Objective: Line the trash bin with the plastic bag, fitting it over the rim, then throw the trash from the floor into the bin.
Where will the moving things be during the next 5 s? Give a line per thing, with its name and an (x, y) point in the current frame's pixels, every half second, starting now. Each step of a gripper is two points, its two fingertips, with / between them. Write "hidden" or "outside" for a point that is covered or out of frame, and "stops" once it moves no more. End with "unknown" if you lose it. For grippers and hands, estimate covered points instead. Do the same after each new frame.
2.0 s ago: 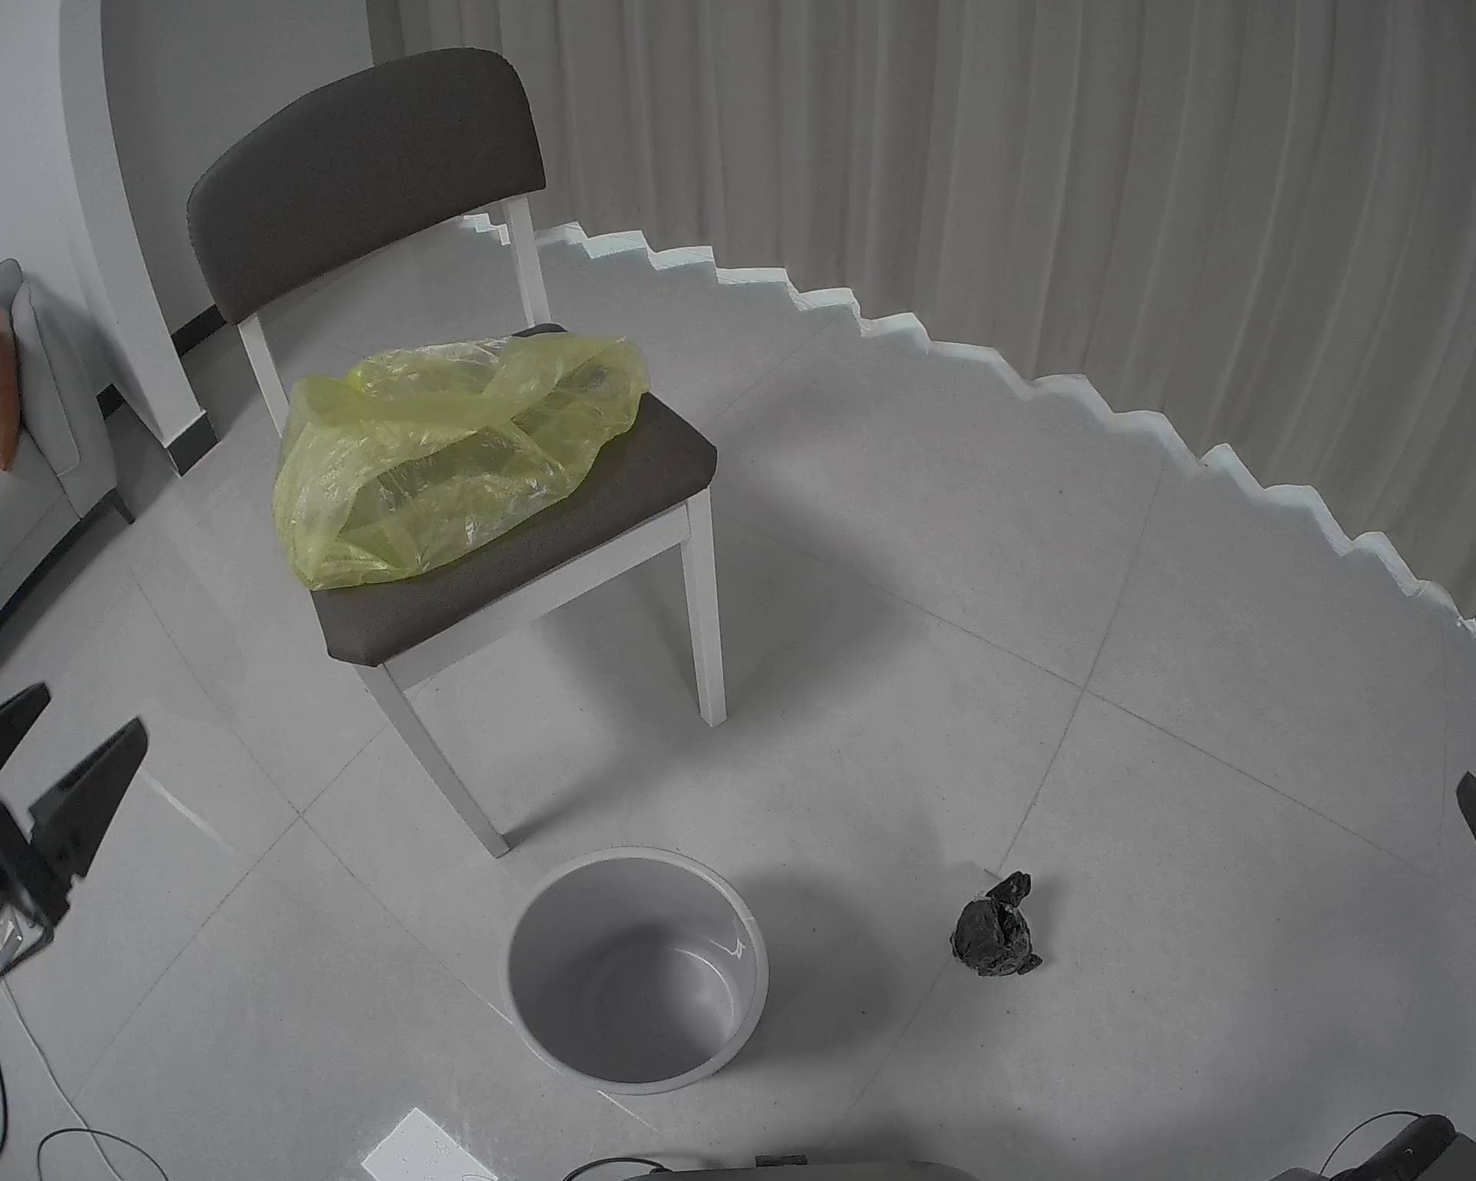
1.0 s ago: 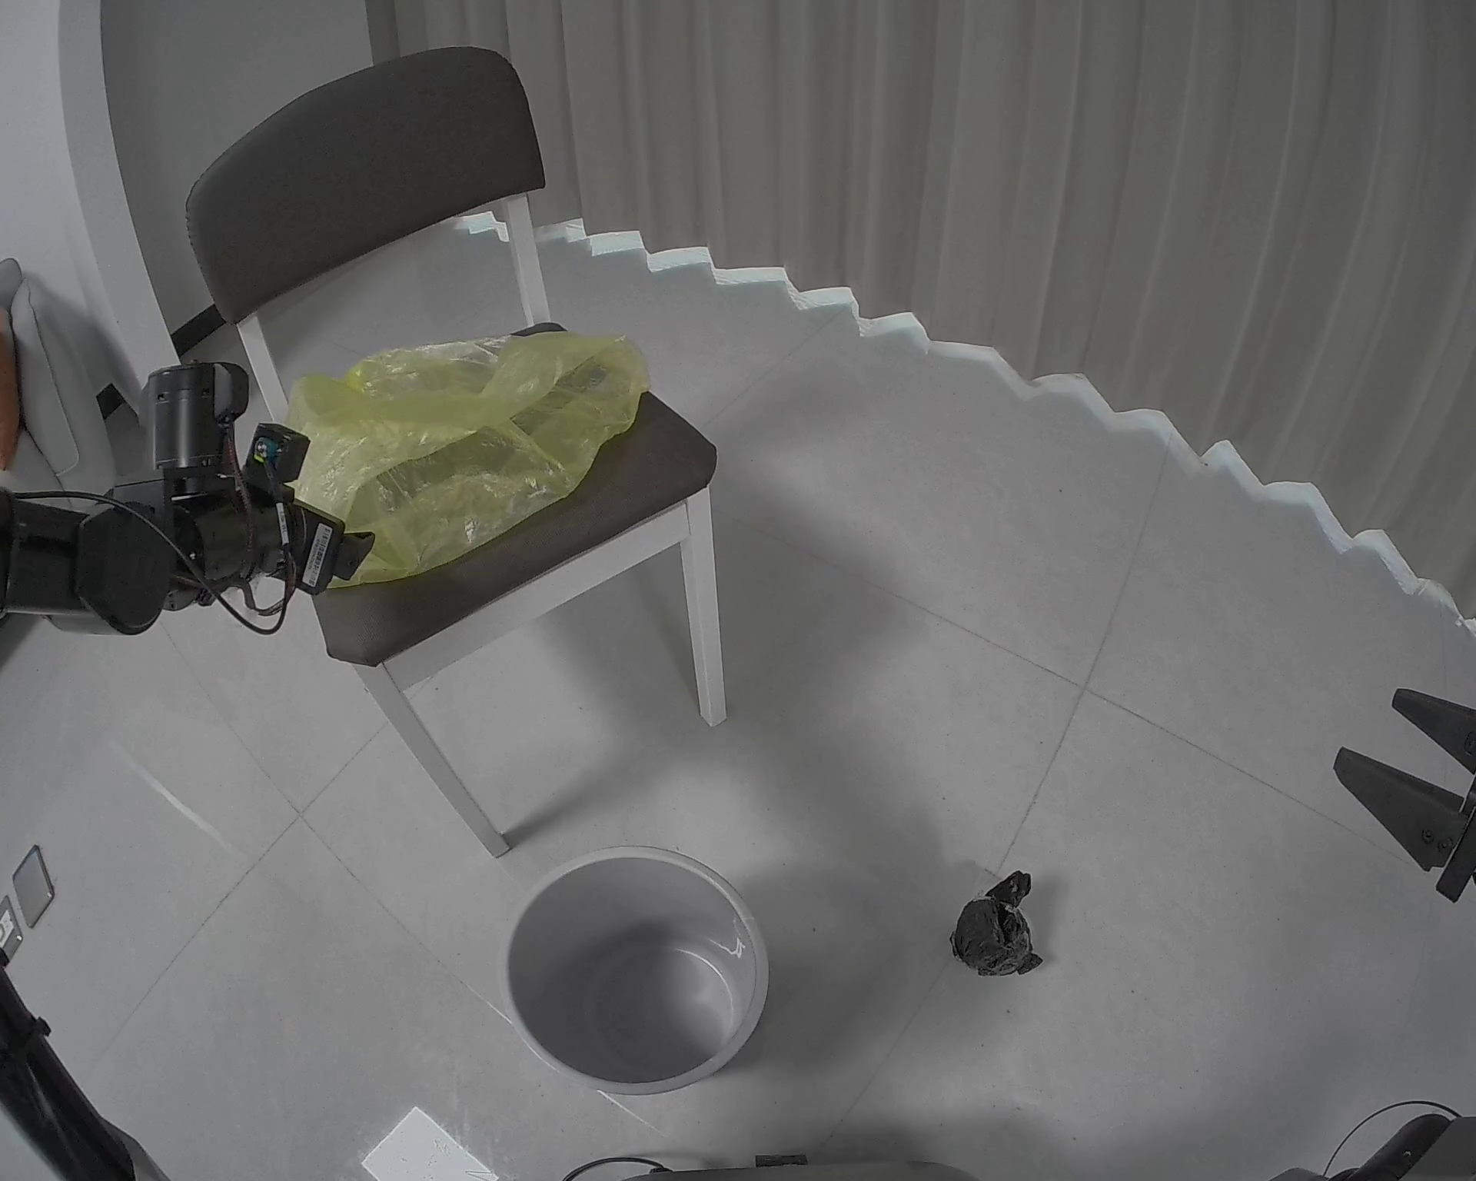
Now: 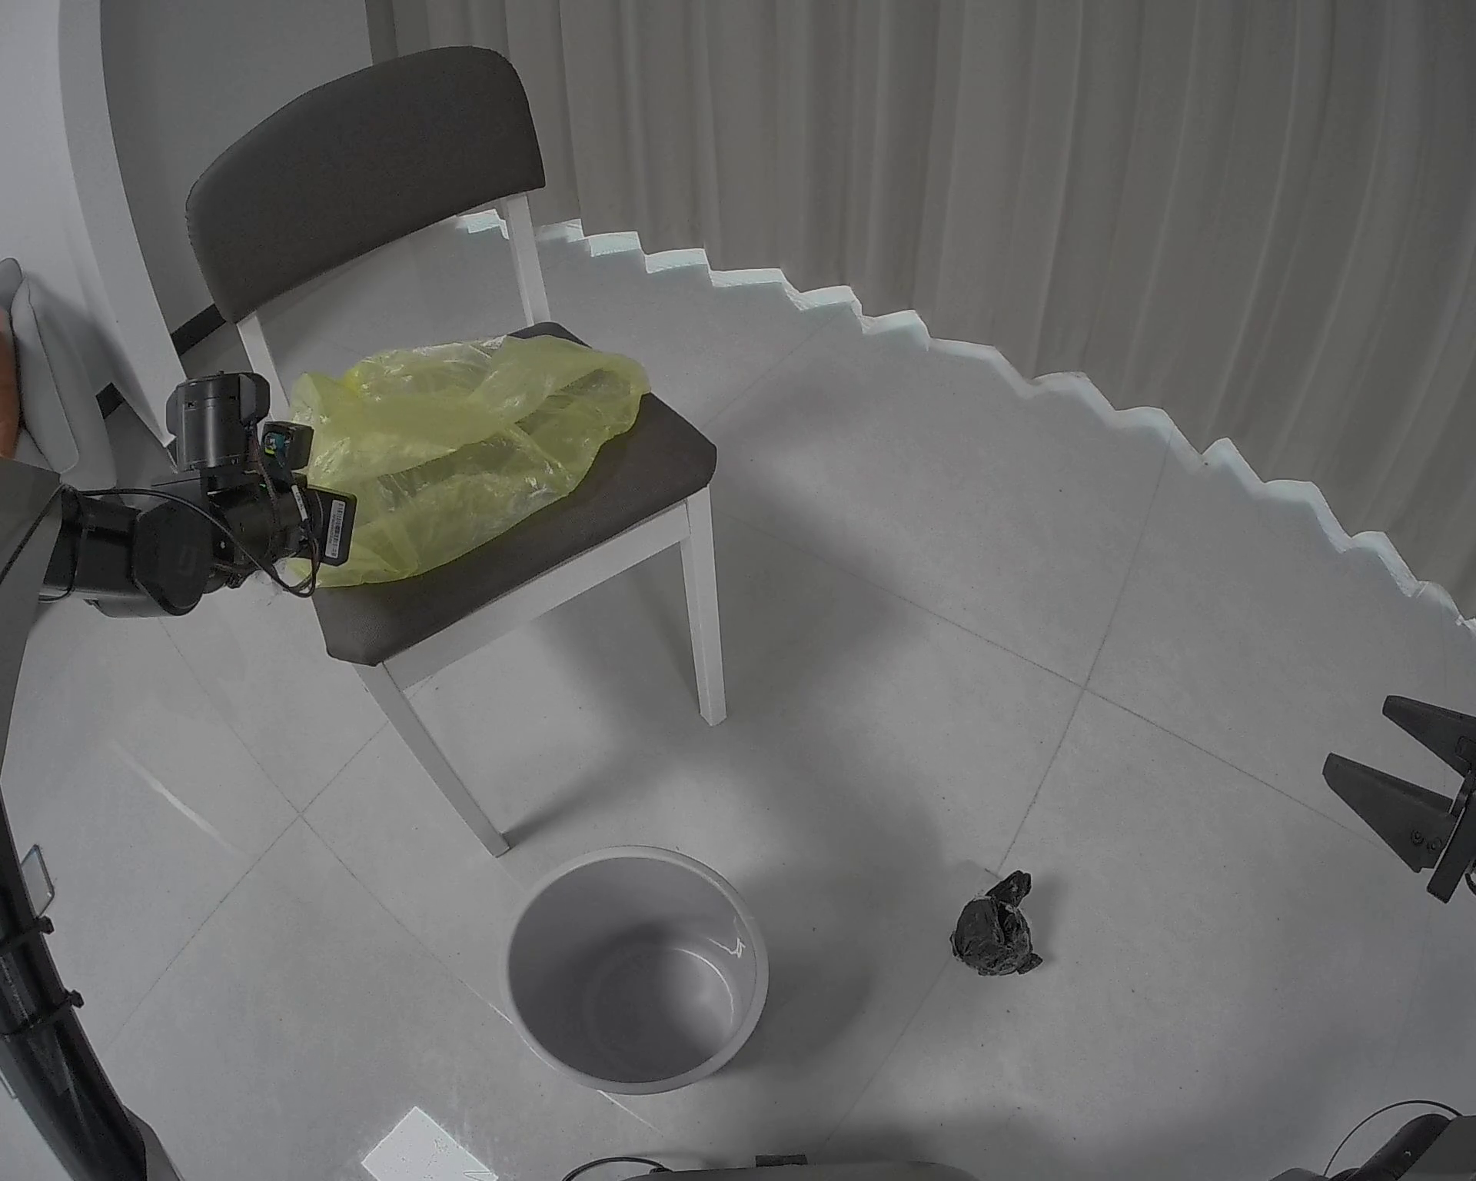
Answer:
yellow plastic bag: (452, 454) (487, 457) (541, 511) (626, 581) (685, 610) (712, 605) (723, 631) (727, 759) (707, 895) (686, 911) (665, 928)
robot's left gripper: (334, 507)/(339, 508) (346, 446)/(351, 448) (423, 414)/(429, 417) (471, 499)/(477, 506) (518, 537)/(524, 545) (535, 468)/(541, 475) (537, 475)/(544, 482) (496, 783)/(501, 789) (481, 916)/(487, 920) (502, 884)/(506, 886) (497, 907)/(501, 909)
robot's right gripper: (1330, 764)/(1386, 712) (1343, 755)/(1396, 703) (1409, 602)/(1439, 579) (1295, 486)/(1347, 493) (1127, 496)/(1204, 504) (1007, 691)/(1093, 664) (1033, 723)/(1061, 711) (1027, 771)/(1032, 769) (926, 868)/(930, 864) (855, 876)/(860, 873) (821, 906)/(825, 903)

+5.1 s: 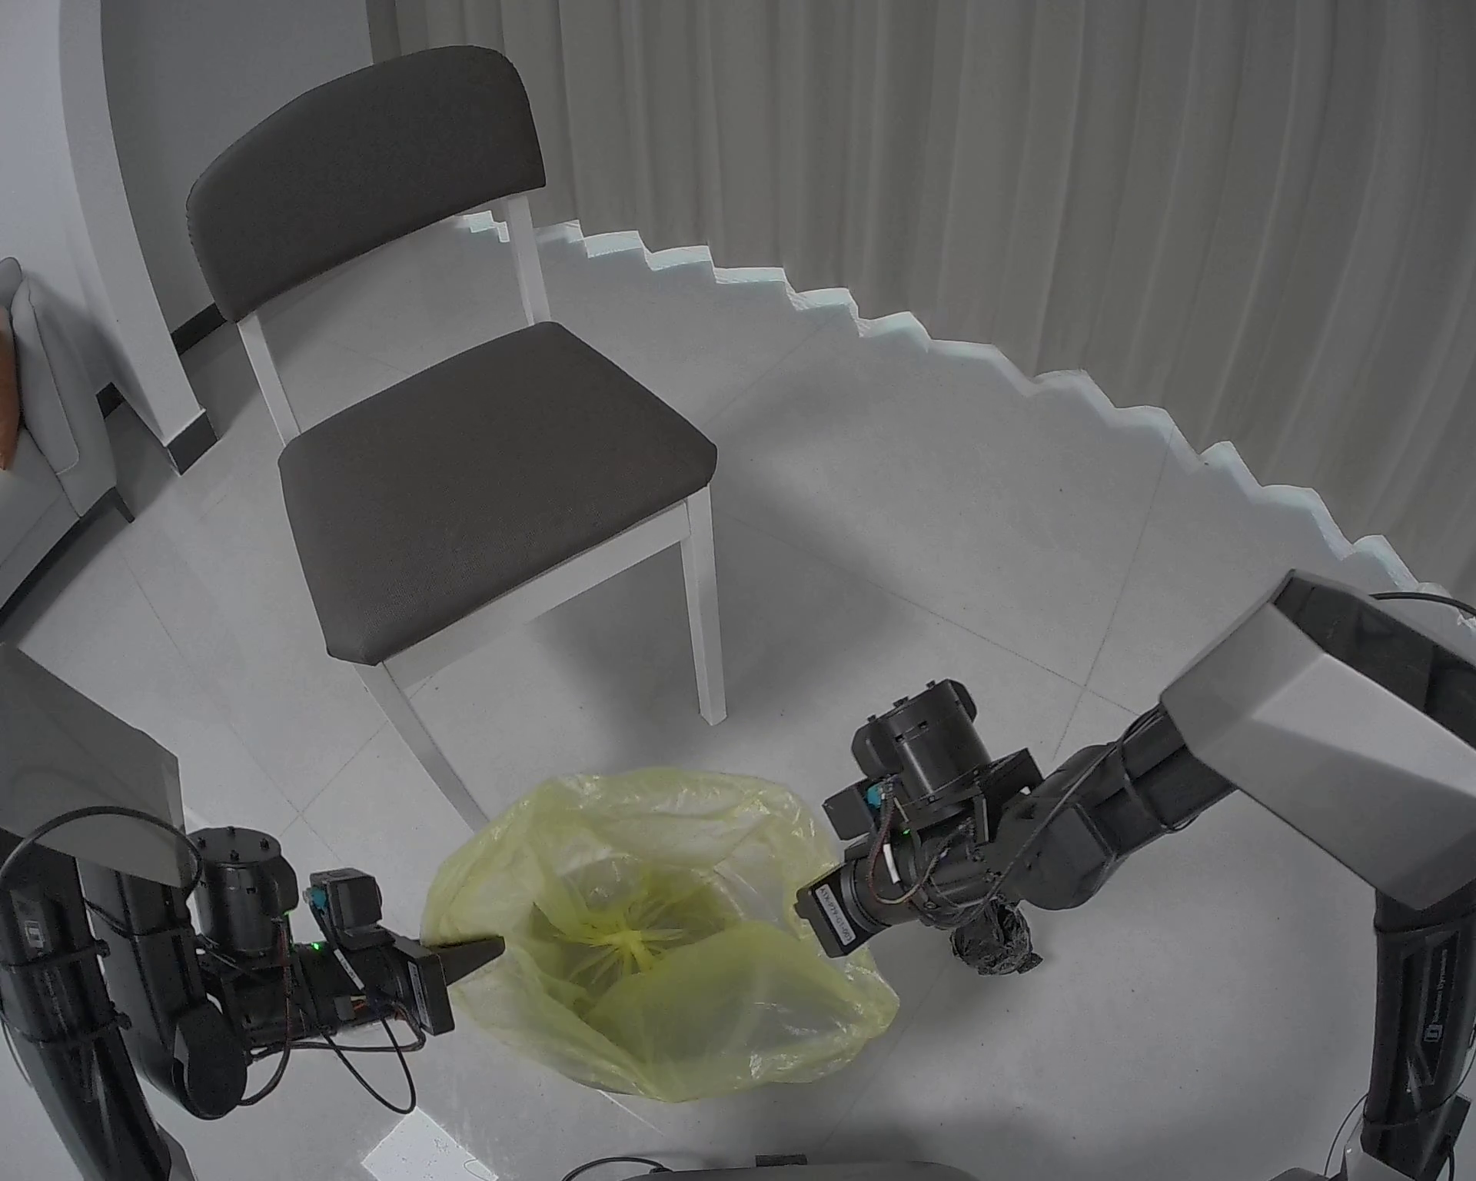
yellow plastic bag: (660, 932) (646, 956) (634, 974) (640, 987) (646, 993) (646, 999) (655, 1004) (655, 1005) (654, 993) (642, 963) (623, 951)
robot's left gripper: (500, 948)/(504, 950) (468, 993)/(472, 995) (455, 1013)/(459, 1015) (459, 1035)/(463, 1037) (473, 1040)/(477, 1042) (478, 1025)/(482, 1027) (459, 1014)/(537, 1051) (455, 1012)/(534, 1048) (448, 989)/(528, 1019) (441, 974)/(522, 1002) (419, 971)/(503, 996)
robot's right gripper: (803, 912)/(808, 910) (778, 949)/(782, 946) (785, 939)/(789, 936) (796, 908)/(800, 906) (807, 943)/(812, 940) (792, 954)/(876, 891) (680, 904)/(768, 830) (663, 930)/(733, 864) (690, 851)/(694, 847) (667, 814)/(671, 810) (638, 782)/(643, 779)

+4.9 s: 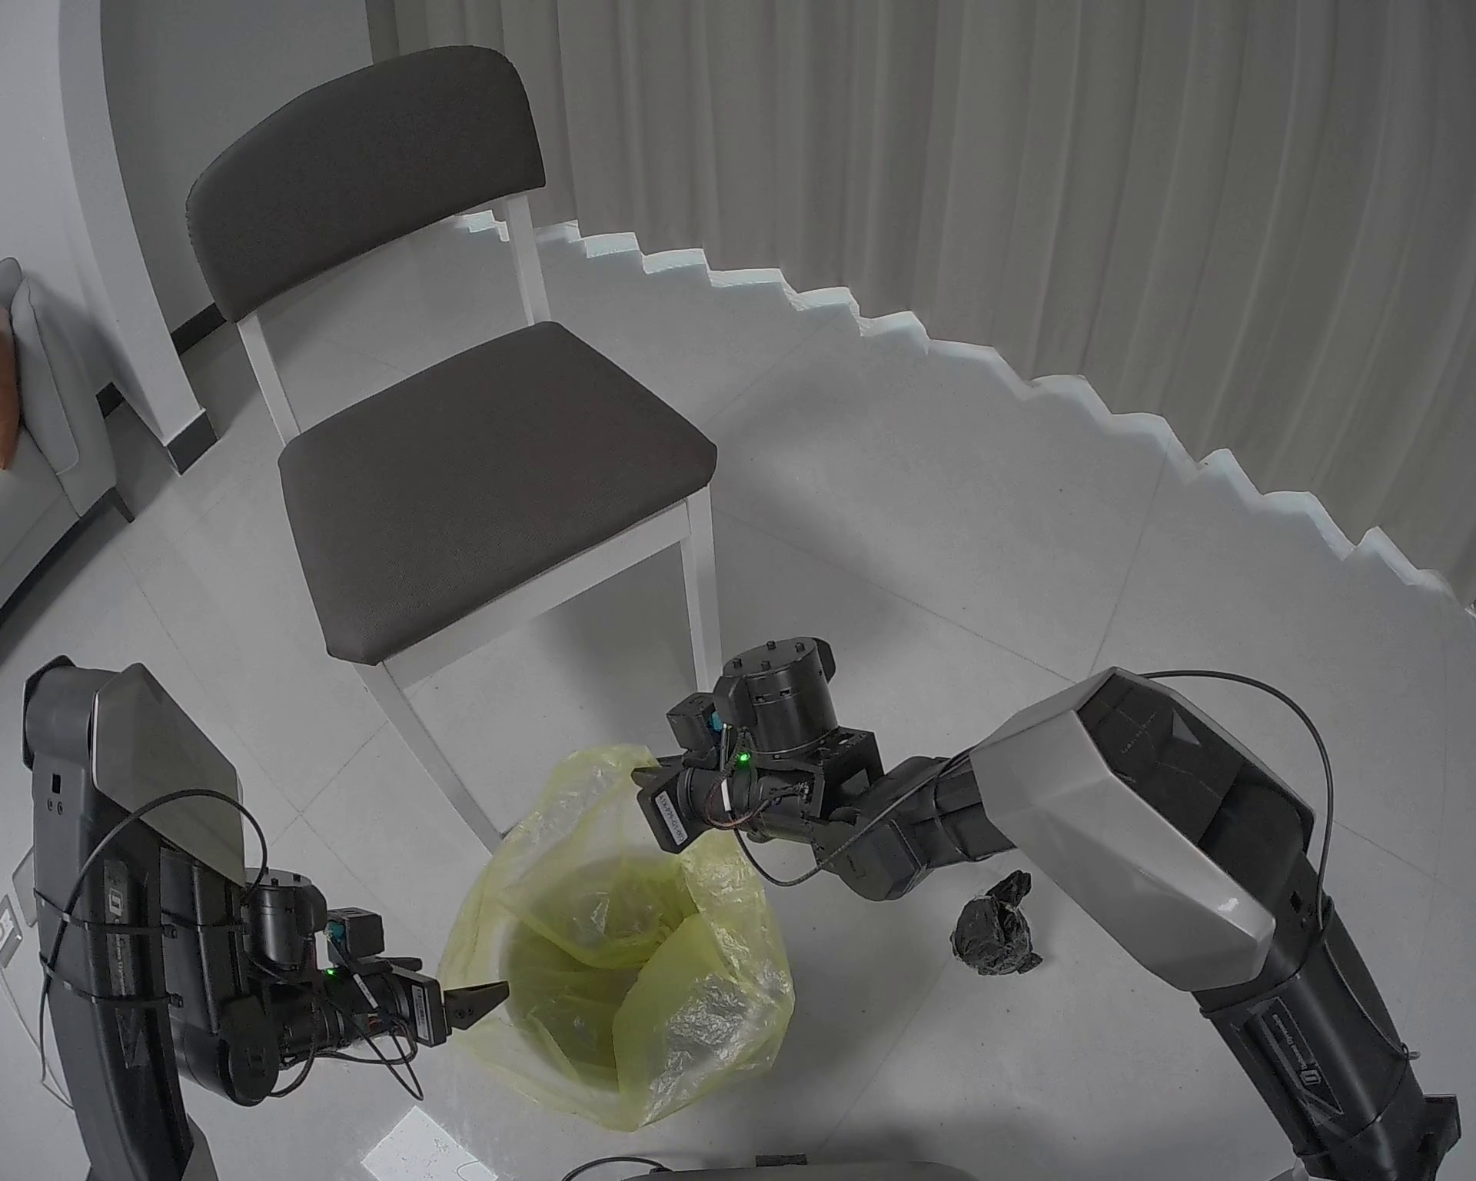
yellow plastic bag: (620, 948) (628, 961) (637, 973) (632, 978) (632, 978) (643, 964) (638, 962) (637, 973) stops
robot's left gripper: (425, 970)/(508, 996) (403, 964)/(485, 985) (410, 943)/(492, 961) (436, 928)/(516, 946) (439, 930)/(520, 948) (439, 924)/(520, 942) (437, 918)/(517, 936) (445, 911)/(526, 928) (488, 922)/(504, 925) (488, 900)/(492, 901) (492, 914)/(496, 914)
robot's right gripper: (638, 777)/(642, 774) (641, 796)/(665, 778) (666, 851)/(743, 791) (722, 904)/(800, 838) (724, 919)/(802, 854) (778, 863)/(782, 860) (737, 830)/(741, 827) (751, 896)/(755, 893) (755, 879)/(759, 875) (756, 873)/(760, 870) (737, 894)/(790, 855)

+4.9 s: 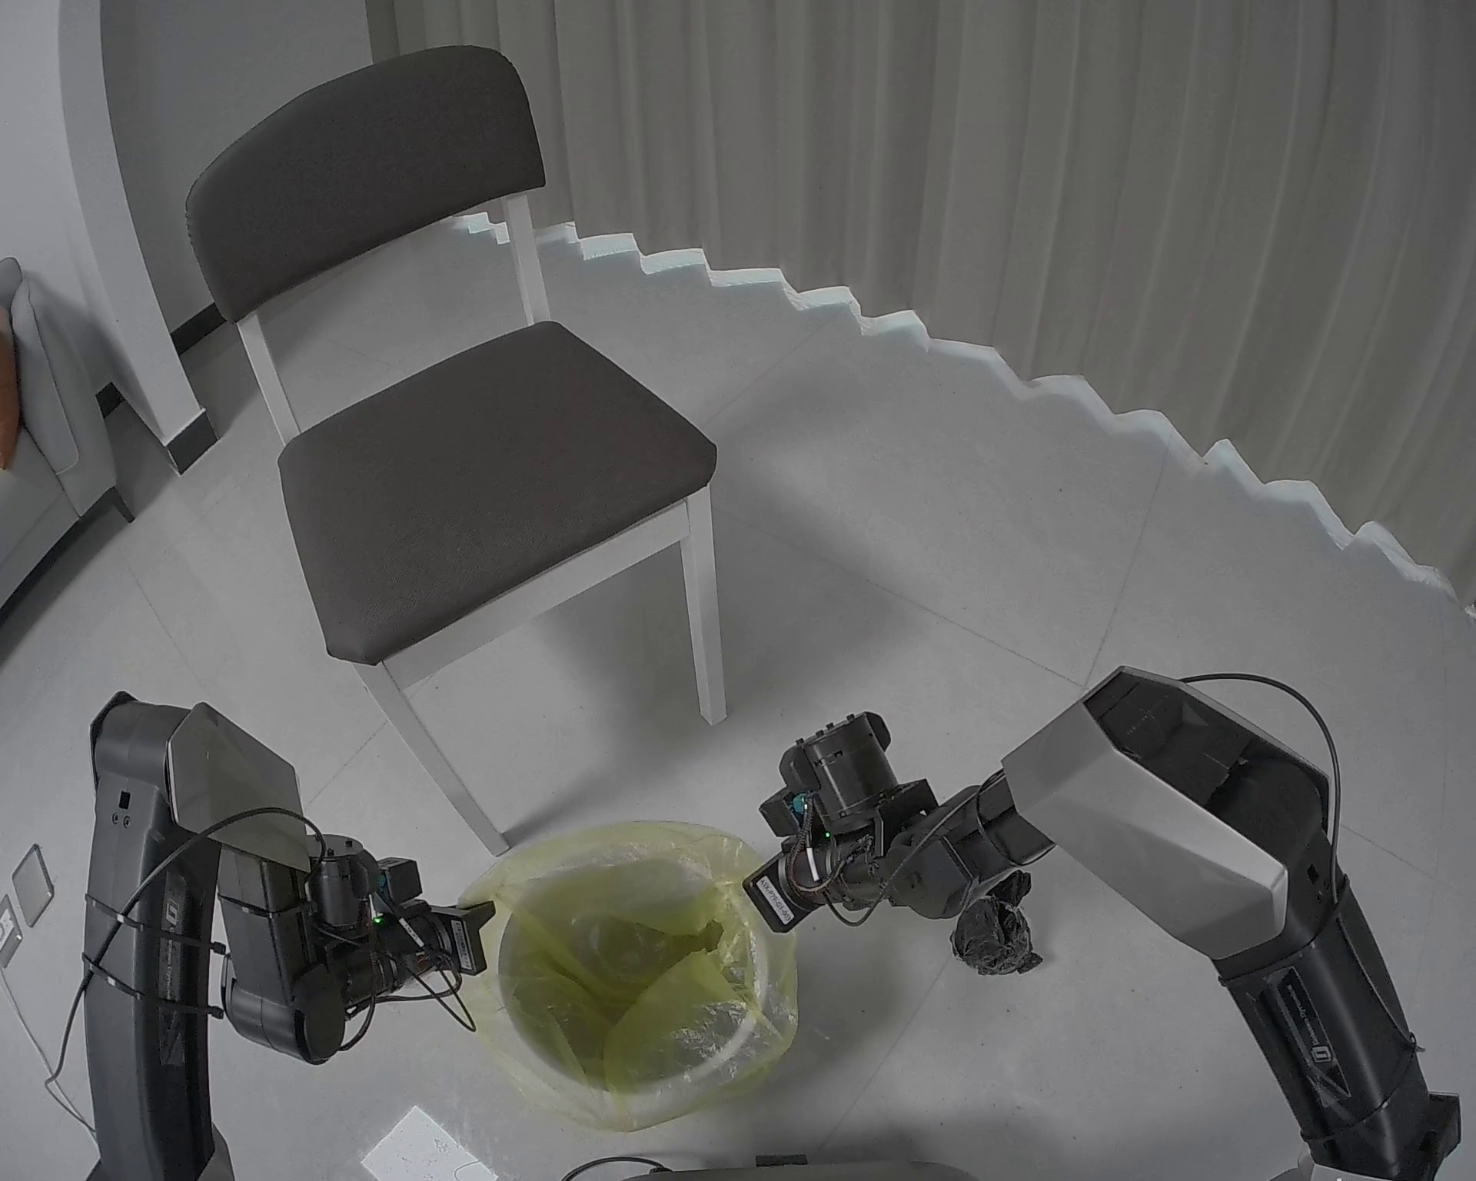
yellow plastic bag: (630, 971) (631, 971) (632, 971) (630, 909) (637, 879) stops
crumpled black trash: (994, 930) (994, 930) (994, 930) (987, 877) (985, 854) (985, 854) (985, 854) (977, 849) (968, 769) (788, 747) (693, 774)
robot's left gripper: (492, 913)/(496, 913) (459, 912)/(525, 923) (430, 926)/(513, 944) (409, 903)/(494, 925) (407, 900)/(493, 922) (407, 907)/(493, 930) (411, 908)/(496, 930) (412, 908)/(497, 929) (412, 908)/(497, 929) (408, 909)/(492, 930) (400, 908)/(484, 927)
robot's right gripper: (751, 887)/(774, 870) (768, 870)/(851, 813) (858, 833)/(943, 785) (925, 830)/(1006, 787) (955, 798)/(1032, 764) (960, 799)/(1033, 766) (956, 830)/(1028, 798) (992, 852)/(1001, 847) (1000, 751)/(1005, 749) (797, 711)/(803, 706) (658, 809)/(664, 803)

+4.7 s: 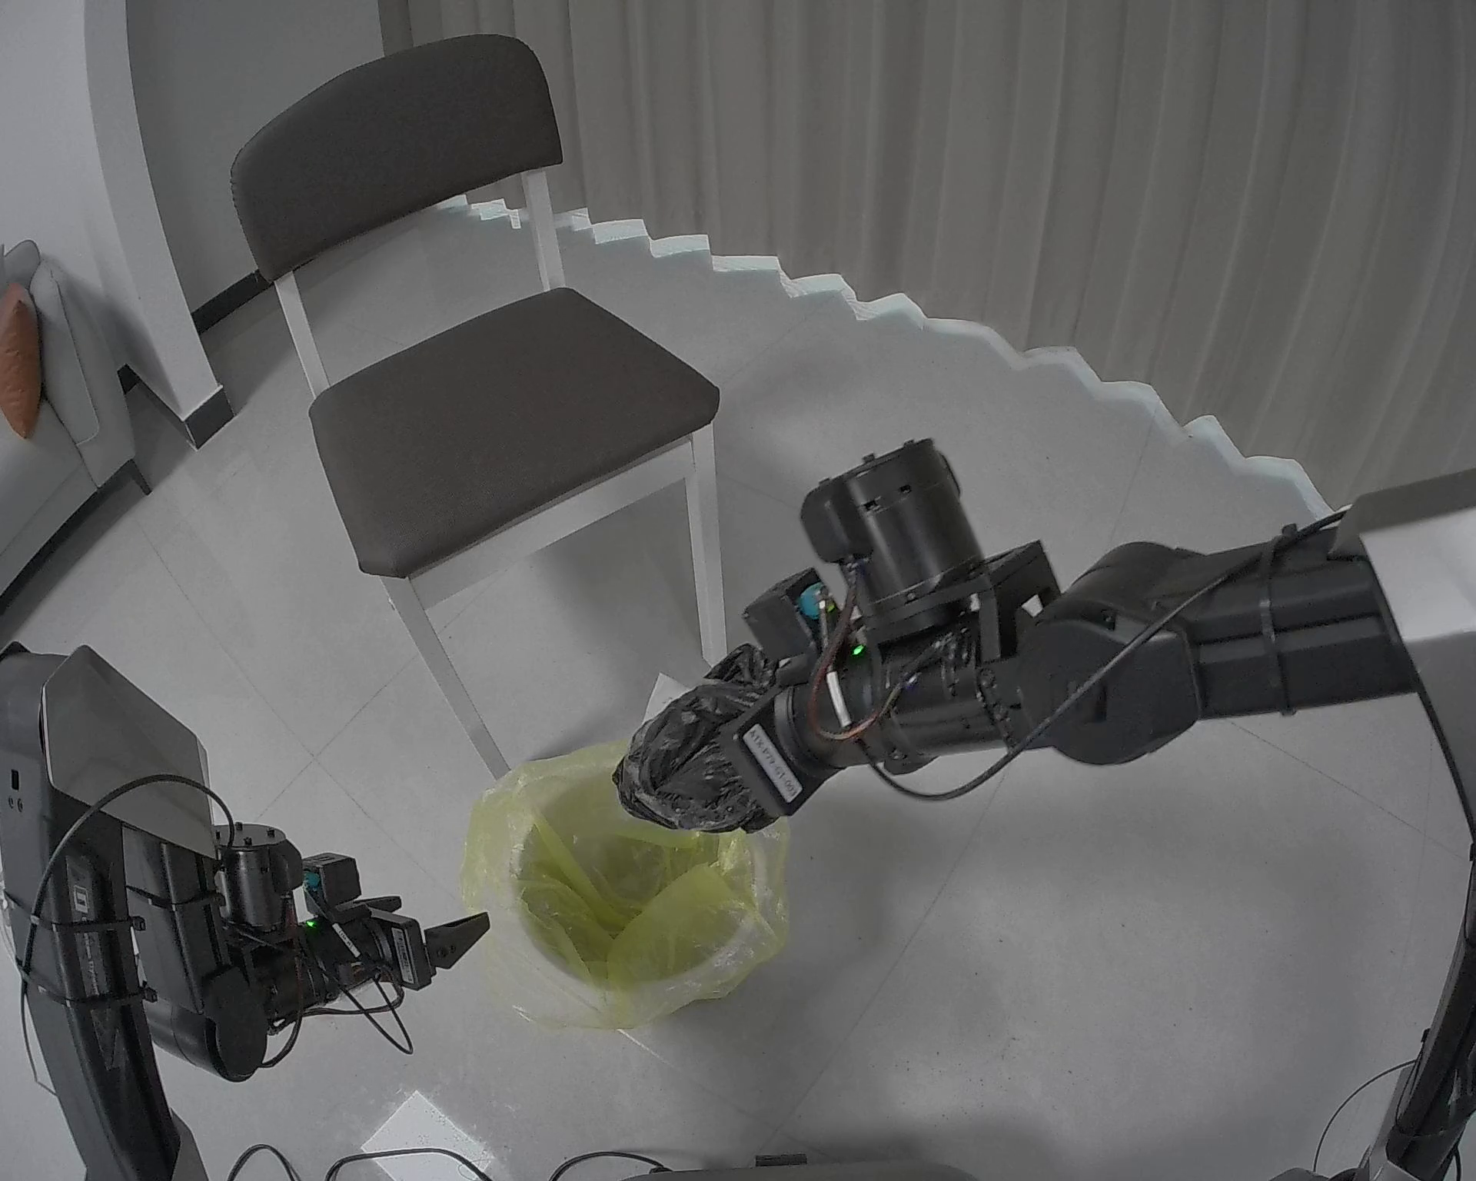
yellow plastic bag: (627, 881) (631, 883) (634, 884) (636, 885) (637, 884) (647, 887) (654, 884) stops
crumpled black trash: (699, 750) (690, 790) (681, 830) (666, 871) (639, 907) (642, 927) stops
robot's left gripper: (403, 908)/(487, 928) (399, 907)/(483, 926) (396, 905)/(479, 924) (401, 896)/(485, 913) (402, 898)/(486, 915) (404, 865)/(487, 875) (427, 837)/(509, 838) (428, 828)/(513, 836) (405, 822)/(492, 828) (345, 759)/(434, 770) (264, 711)/(354, 728)
robot's right gripper: (730, 738)/(737, 733) (633, 842)/(638, 836) (635, 853)/(655, 834) (609, 880)/(692, 806) (559, 875)/(644, 798) (579, 845)/(668, 765) (687, 785)/(786, 705) (725, 780)/(825, 699) (776, 752)/(879, 676) (1024, 719)/(1125, 656) (1274, 742)/(1362, 699)

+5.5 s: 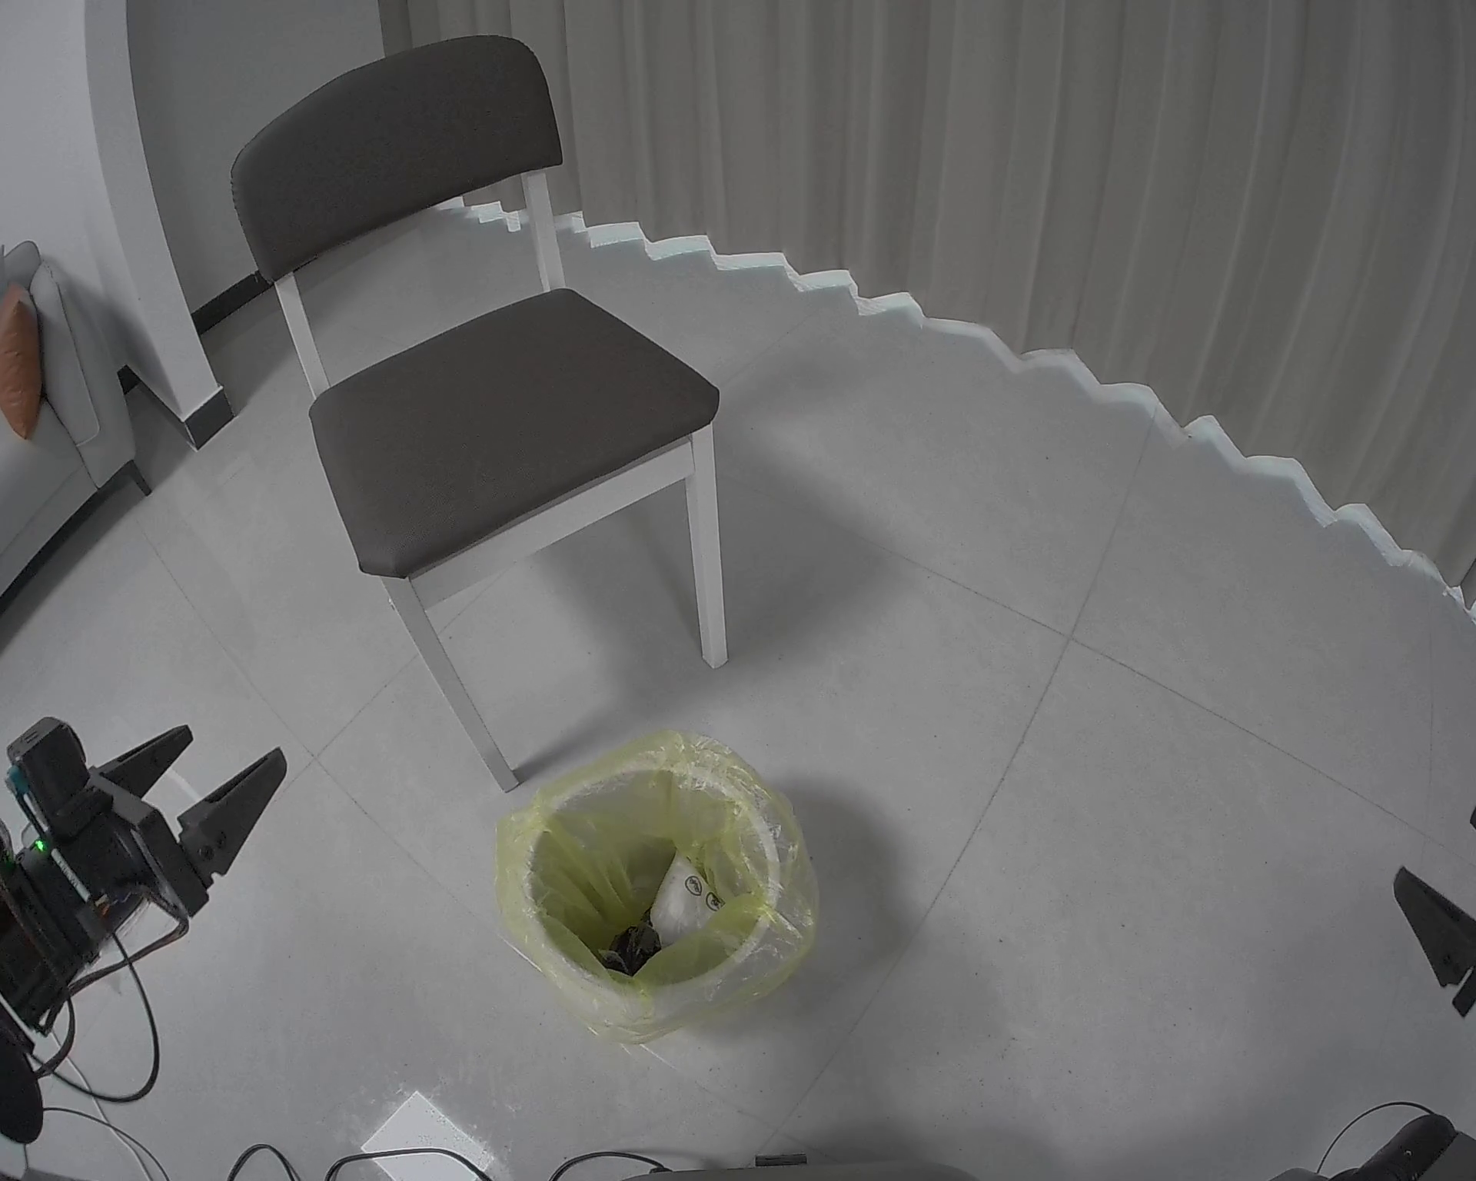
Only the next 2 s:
robot's left gripper: (192, 739)/(283, 769) (131, 849)/(216, 904) (98, 957)/(198, 1051) (55, 969)/(167, 1021) (79, 989)/(188, 1049)
robot's right gripper: (1402, 872)/(1474, 818) (1378, 1030)/(1451, 954) (1393, 993)/outside (1398, 984)/outside (1395, 987)/(1474, 937)

